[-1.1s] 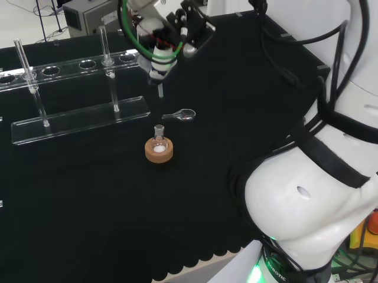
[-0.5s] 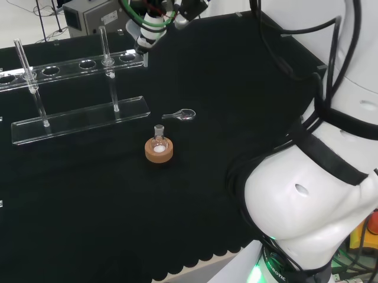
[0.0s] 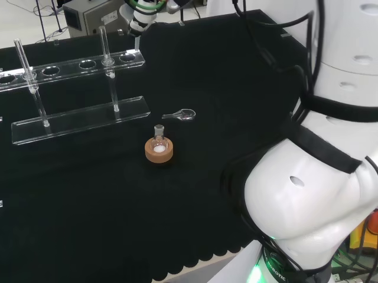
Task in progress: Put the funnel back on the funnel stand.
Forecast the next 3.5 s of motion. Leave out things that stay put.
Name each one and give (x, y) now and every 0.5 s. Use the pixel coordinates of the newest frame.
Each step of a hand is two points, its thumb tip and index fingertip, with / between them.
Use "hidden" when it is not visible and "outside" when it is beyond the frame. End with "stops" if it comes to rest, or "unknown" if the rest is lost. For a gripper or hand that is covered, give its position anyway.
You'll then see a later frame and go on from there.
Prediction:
translucent plastic funnel: (136, 22) (133, 25) (130, 28) (128, 31) (128, 35) (129, 41) (128, 44) (126, 48)
five-fingered robot hand: (133, 33)/(131, 13) (130, 35)/(128, 16) (127, 38)/(126, 18) (124, 40)/(124, 21) (124, 44)/(123, 25) (125, 50)/(123, 30) (124, 54)/(122, 34) (121, 54)/(118, 33)

